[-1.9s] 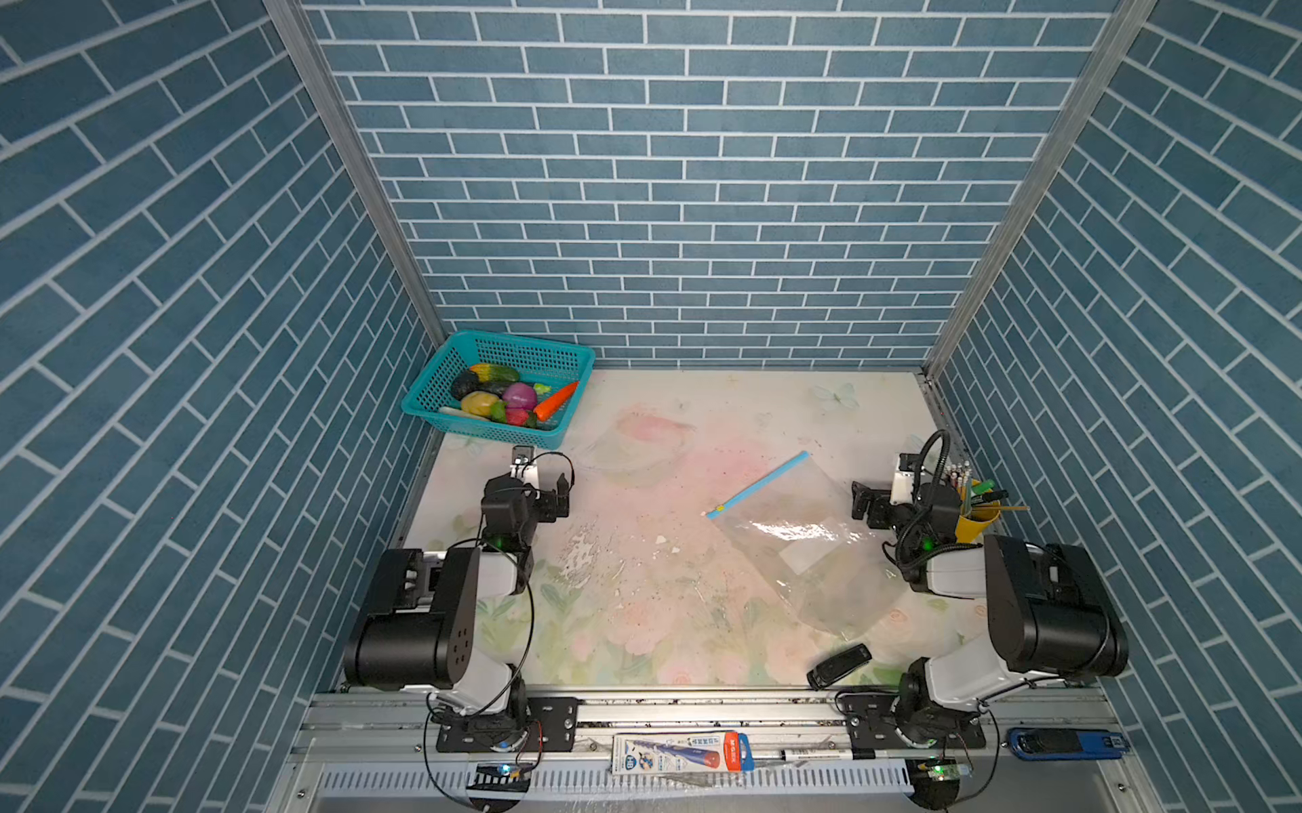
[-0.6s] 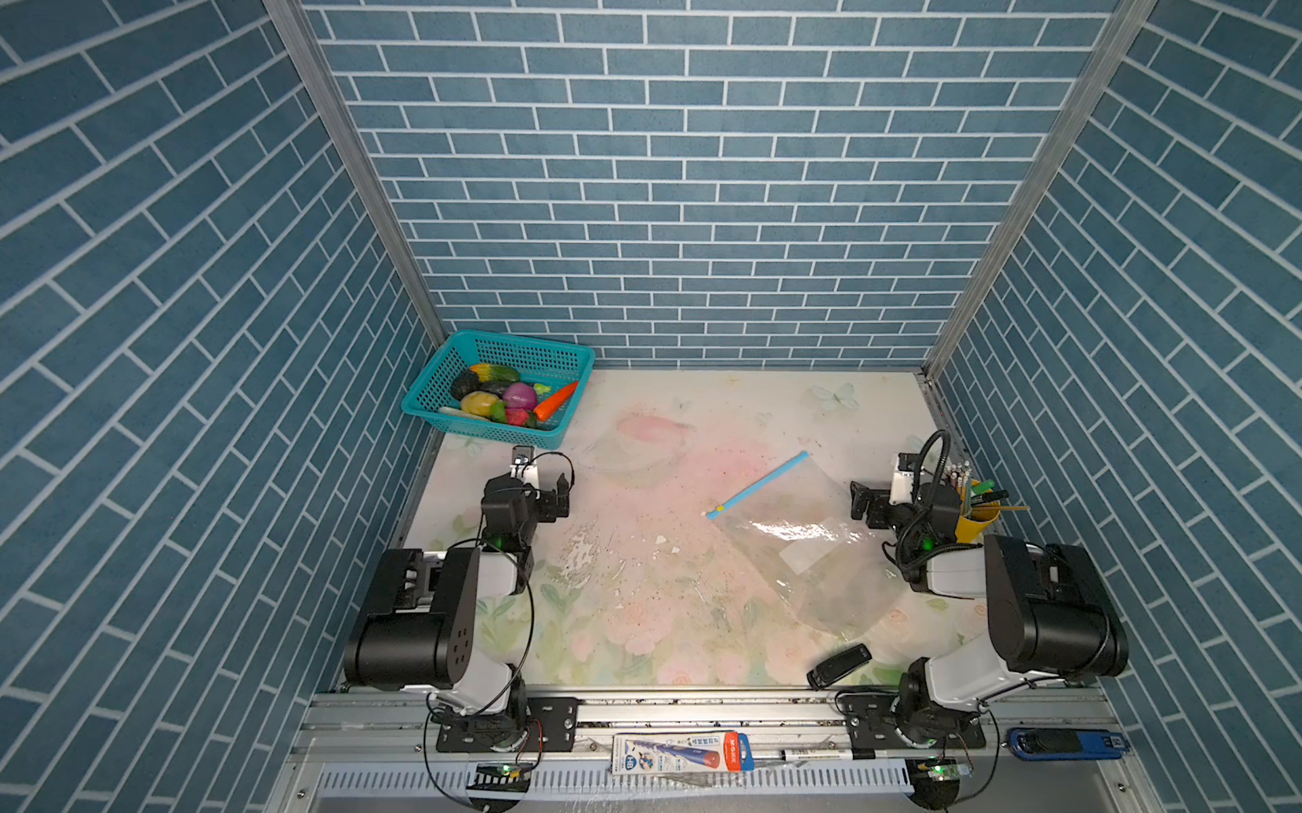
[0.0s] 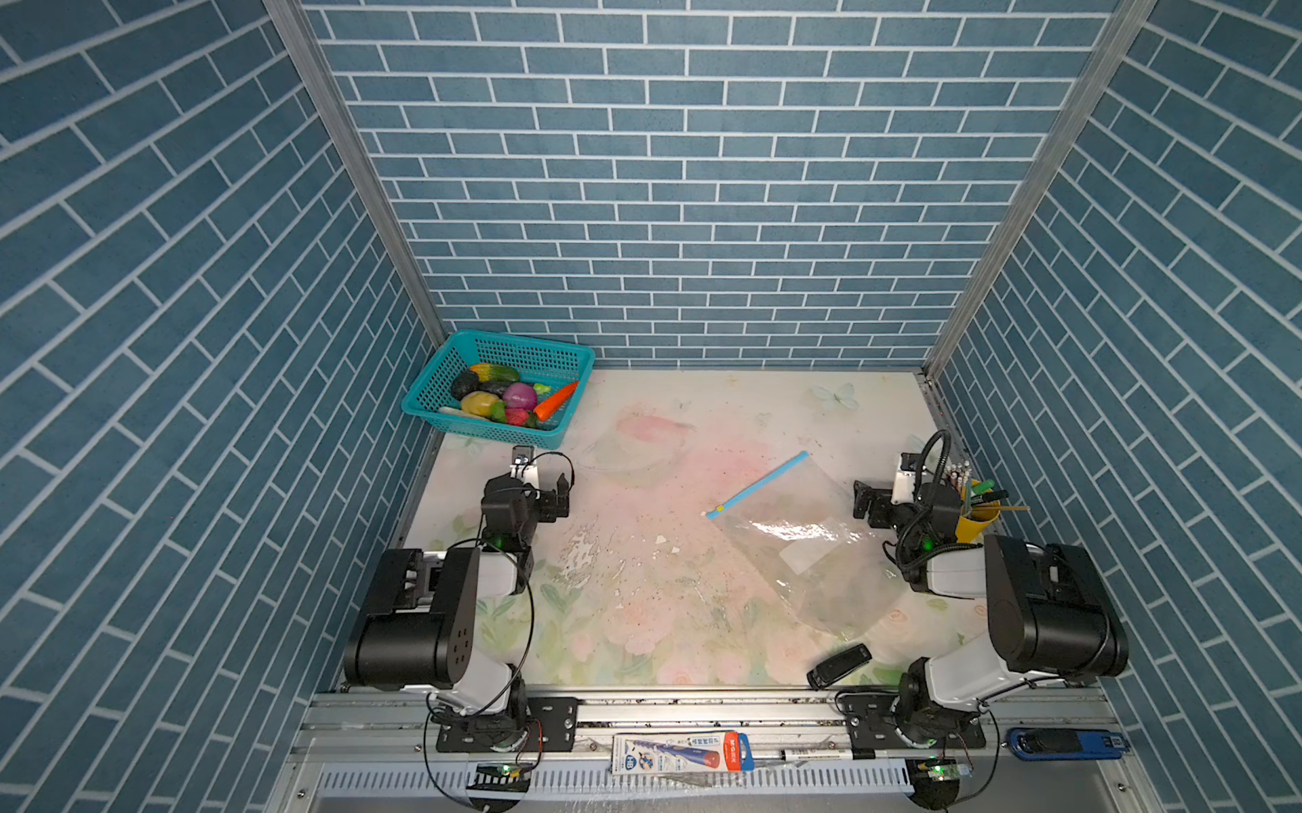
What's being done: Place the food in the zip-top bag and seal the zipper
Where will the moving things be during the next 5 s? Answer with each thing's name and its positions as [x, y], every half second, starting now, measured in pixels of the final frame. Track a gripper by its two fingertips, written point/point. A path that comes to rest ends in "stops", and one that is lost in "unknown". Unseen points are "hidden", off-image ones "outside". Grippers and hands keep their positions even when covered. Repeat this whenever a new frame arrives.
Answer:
teal plastic basket: [498, 388] [498, 388] [498, 388] [498, 388] [498, 388] [498, 388] [498, 388] [498, 388] [498, 388] [511, 390] [533, 392]
robot's left gripper: [515, 472]/[562, 474] [515, 472]/[562, 474] [507, 471]/[555, 471] [497, 453]/[549, 450] [507, 448]/[557, 446] [512, 406]/[561, 401] [537, 397]/[580, 389] [552, 408]/[591, 399] [563, 401]/[599, 393] [584, 399]/[613, 394] [610, 403]/[638, 401]
robot's right gripper: [856, 484]/[903, 487] [857, 484]/[904, 487] [852, 478]/[900, 479] [851, 480]/[898, 480] [840, 475]/[885, 469] [791, 479]/[832, 462] [808, 487]/[856, 501] [875, 544]/[931, 579] [864, 574]/[918, 607] [852, 565]/[905, 590] [838, 560]/[893, 571]

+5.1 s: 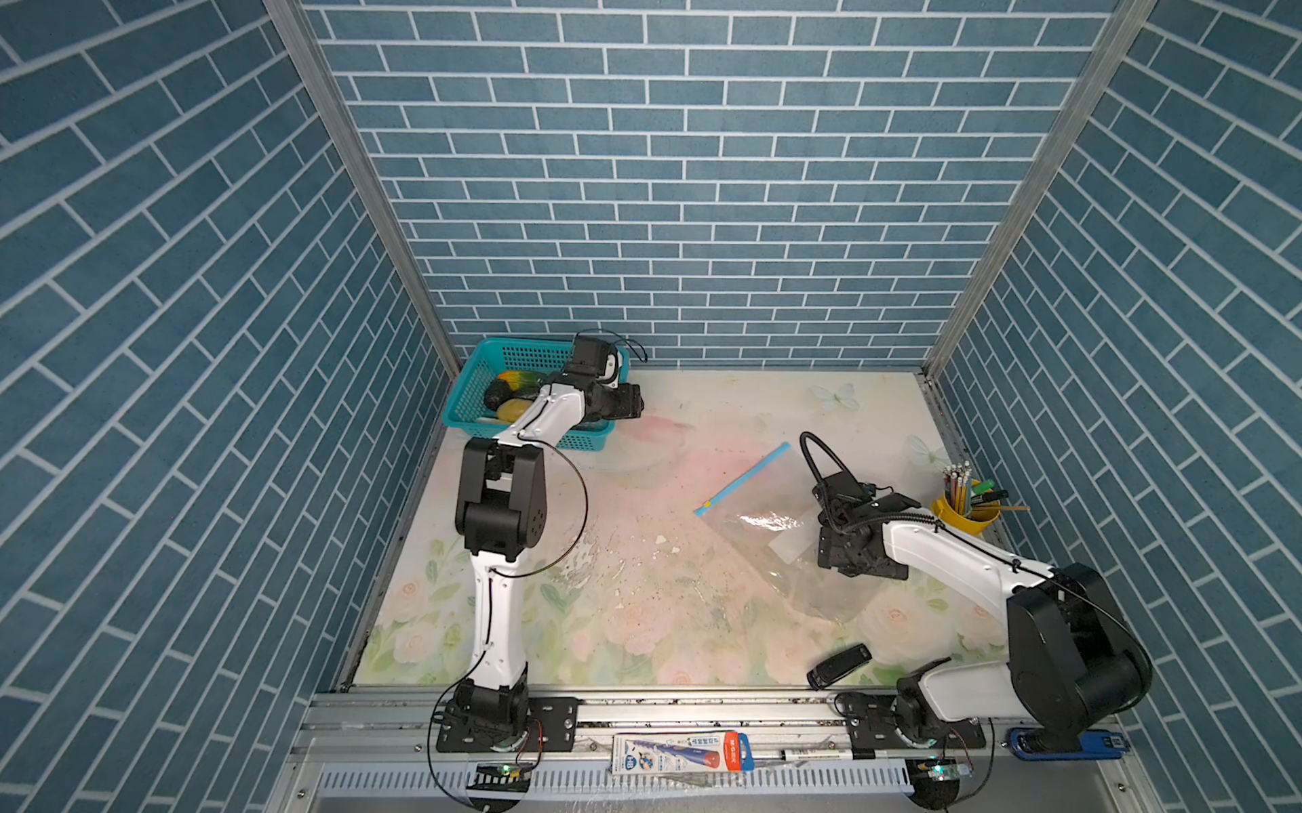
clear zip-top bag with blue zipper: [793, 530] [771, 512] [764, 504] [758, 498] [757, 496] [761, 496] [771, 498] stops
robot's left gripper: [614, 404]/[643, 402] [613, 406]/[644, 403] [623, 409]/[654, 407] [658, 436]/[691, 436] [675, 460]/[708, 461] [691, 469]/[723, 470] [694, 493]/[724, 493] [700, 508]/[730, 508] [663, 495]/[693, 492] [617, 521]/[647, 514] [614, 526]/[643, 517]
robot's right gripper: [834, 557]/[889, 565] [816, 537]/[865, 536] [802, 515]/[848, 510] [809, 494]/[861, 497] [810, 519]/[862, 533] [804, 512]/[850, 524] [804, 504]/[849, 511] [797, 484]/[842, 489] [795, 480]/[842, 480] [723, 467]/[762, 462] [702, 477]/[737, 471]

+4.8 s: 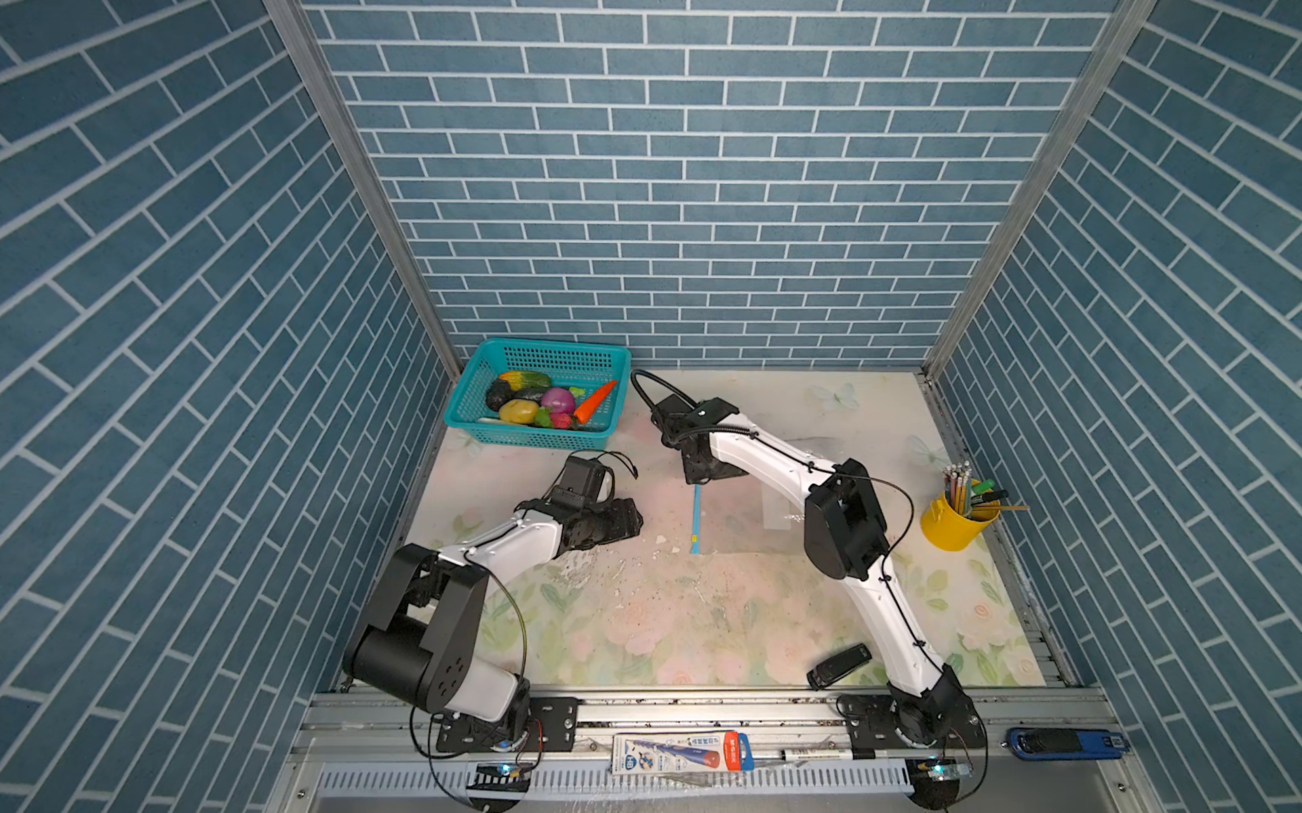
robot's left gripper: [613, 526]/[643, 517] [615, 528]/[644, 519] [615, 528]/[644, 519] [615, 528]/[644, 520] [615, 528]/[644, 519] [632, 518]/[657, 508] [669, 494]/[690, 486] [689, 486]/[704, 479] [687, 481]/[702, 475] [698, 478]/[707, 473] [706, 472]/[707, 472]
robot's right gripper: [704, 471]/[739, 465] [692, 472]/[724, 468] [696, 480]/[717, 476] [701, 482]/[714, 479] [706, 483]/[707, 483] [707, 473]/[708, 472] [707, 469]/[708, 469] stops

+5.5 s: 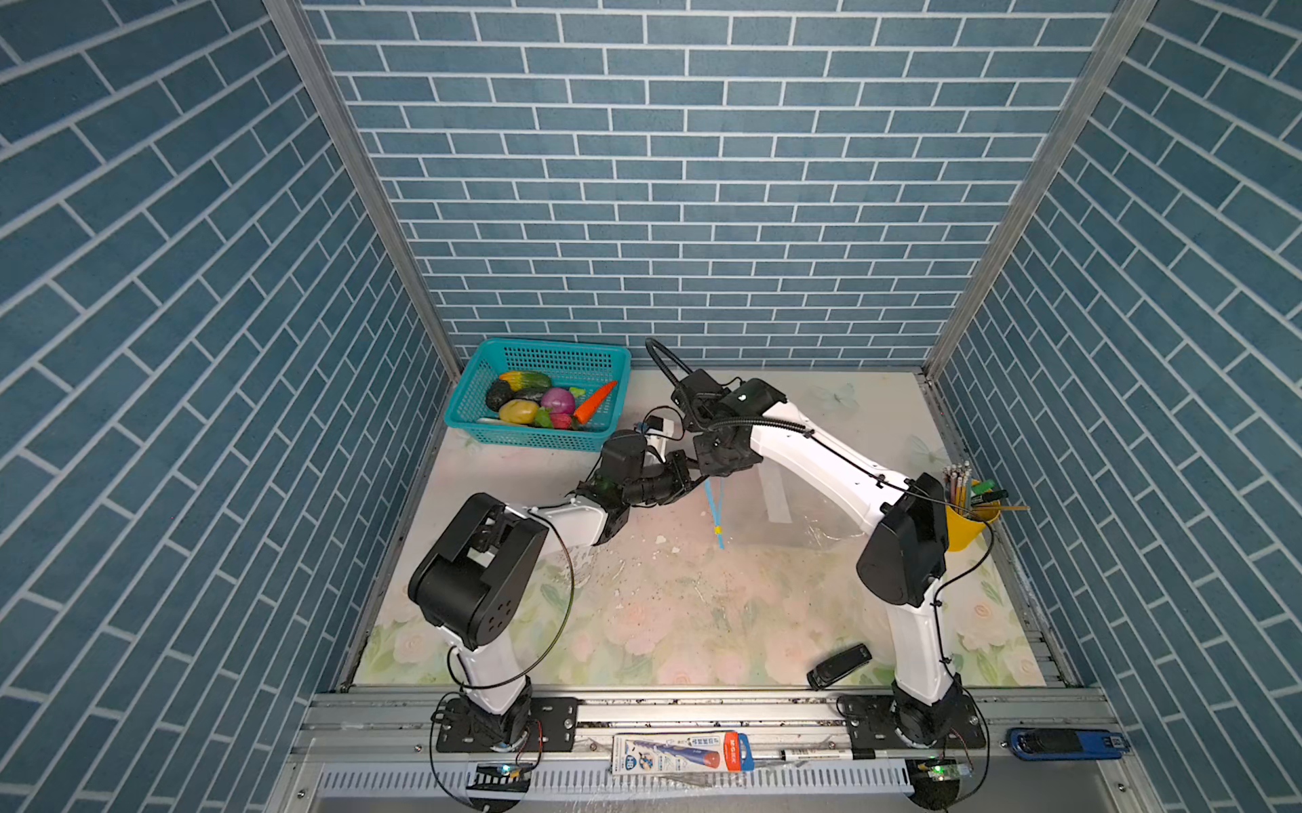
clear zip-top bag with blue zipper: [781, 490] [783, 486] [785, 482] [795, 457] [802, 465] [802, 479] [796, 485] stops
robot's left gripper: [712, 468]/[712, 468] [713, 463]/[713, 463] [713, 464]/[713, 463] [722, 459]/[723, 459] [751, 456]/[751, 456] [731, 474]/[731, 474] [714, 480]/[716, 478] [680, 464]/[692, 458] [600, 405]/[634, 397] [599, 425]/[632, 418] [615, 428]/[646, 417]
robot's right gripper: [717, 464]/[731, 461] [722, 465]/[733, 462] [729, 464]/[730, 464] [753, 425]/[754, 425] [778, 437]/[780, 437] [775, 450]/[776, 449] [754, 462]/[756, 462] [746, 465]/[748, 464] stops

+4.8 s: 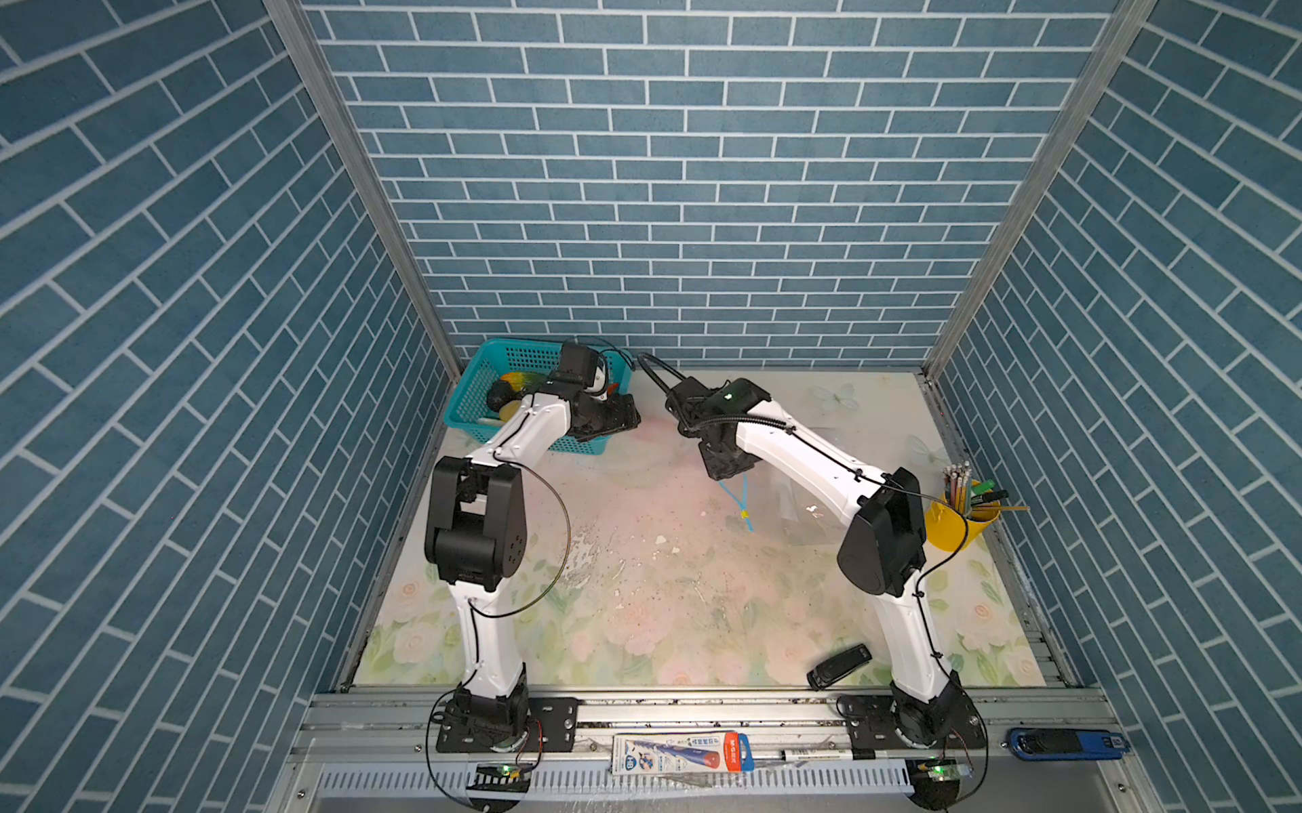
teal plastic basket: [539, 396] [555, 406] [574, 413] stops
robot's left gripper: [608, 425]/[639, 416] [624, 440]/[651, 424] [648, 435]/[677, 419] [556, 401]/[593, 386] [537, 432]/[572, 415] [541, 436]/[575, 419] [544, 446]/[578, 429] [547, 444]/[582, 428] [558, 422]/[593, 410] [569, 420]/[602, 409] [572, 429]/[605, 418]

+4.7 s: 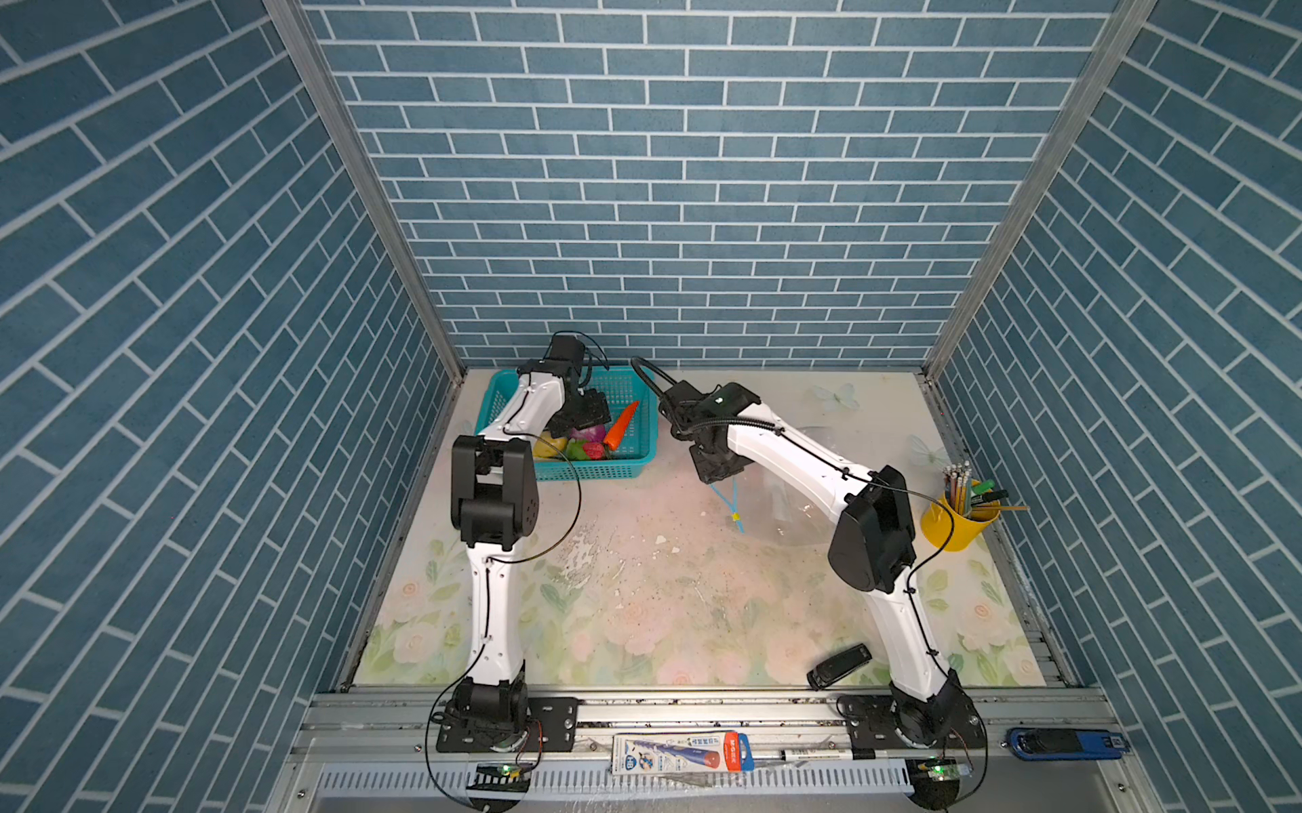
purple toy onion: [586, 429] [588, 431] [588, 431] [588, 431] [588, 428] [595, 430] [610, 435] [640, 436] [670, 437] [688, 438] [690, 440]
robot's left gripper: [573, 427]/[604, 416] [573, 433]/[606, 422] [575, 434]/[606, 424] [574, 432]/[606, 422] [572, 424]/[605, 413] [578, 430]/[610, 417] [595, 436]/[625, 421] [646, 439]/[671, 424] [679, 430]/[700, 415] [684, 440]/[702, 423] [687, 442]/[705, 425]

